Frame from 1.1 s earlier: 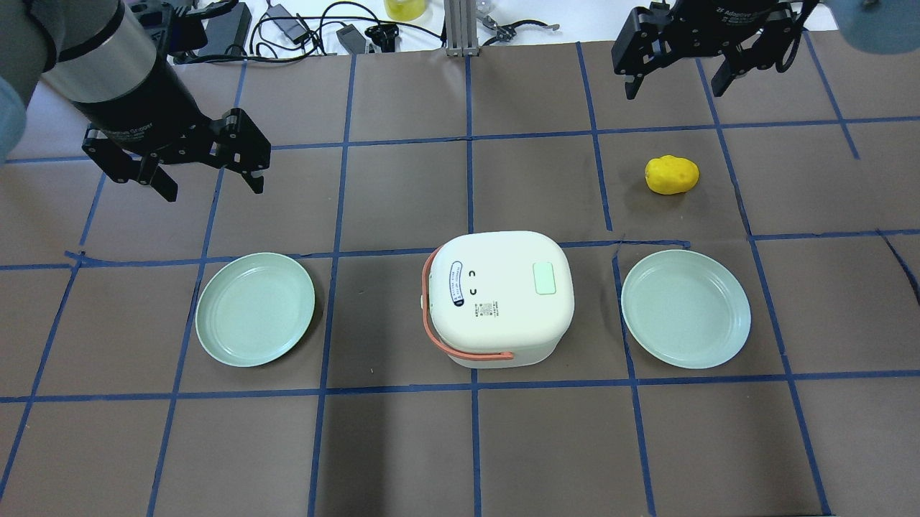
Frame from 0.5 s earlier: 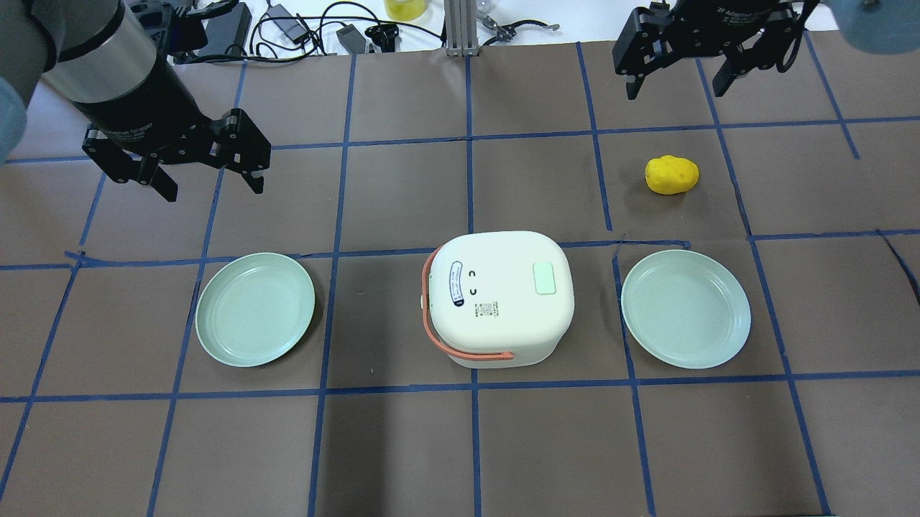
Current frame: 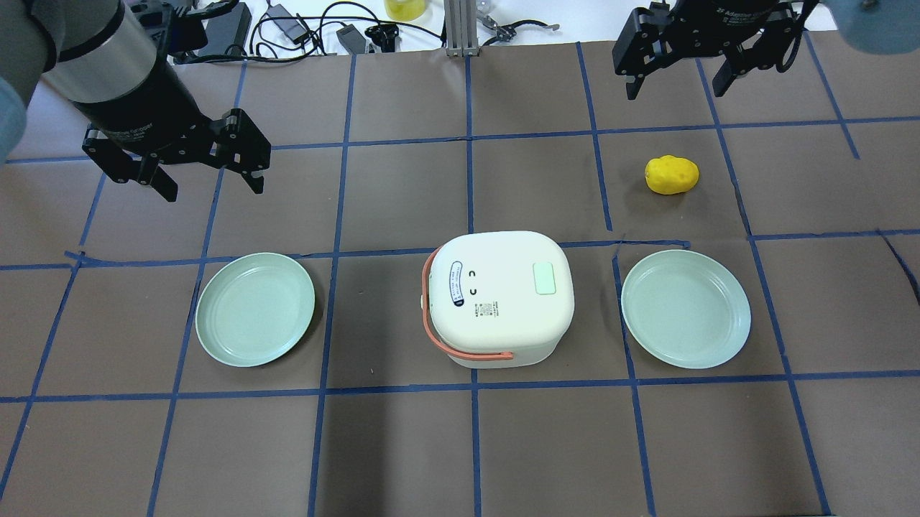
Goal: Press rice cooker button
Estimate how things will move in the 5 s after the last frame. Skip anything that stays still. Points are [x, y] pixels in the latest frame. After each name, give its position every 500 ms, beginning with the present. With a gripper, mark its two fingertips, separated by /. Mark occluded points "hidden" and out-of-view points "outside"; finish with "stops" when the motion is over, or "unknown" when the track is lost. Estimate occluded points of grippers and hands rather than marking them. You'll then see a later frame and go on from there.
robot's right gripper: [634, 92]/[714, 89] [634, 92]/[714, 89] [615, 143]/[681, 141] [564, 239]/[581, 238] [536, 275]/[541, 275] [540, 275]/[542, 275] [549, 276]/[549, 276] [550, 282]/[550, 282] [539, 243]/[569, 242] [579, 147]/[655, 148] [644, 87]/[726, 89]

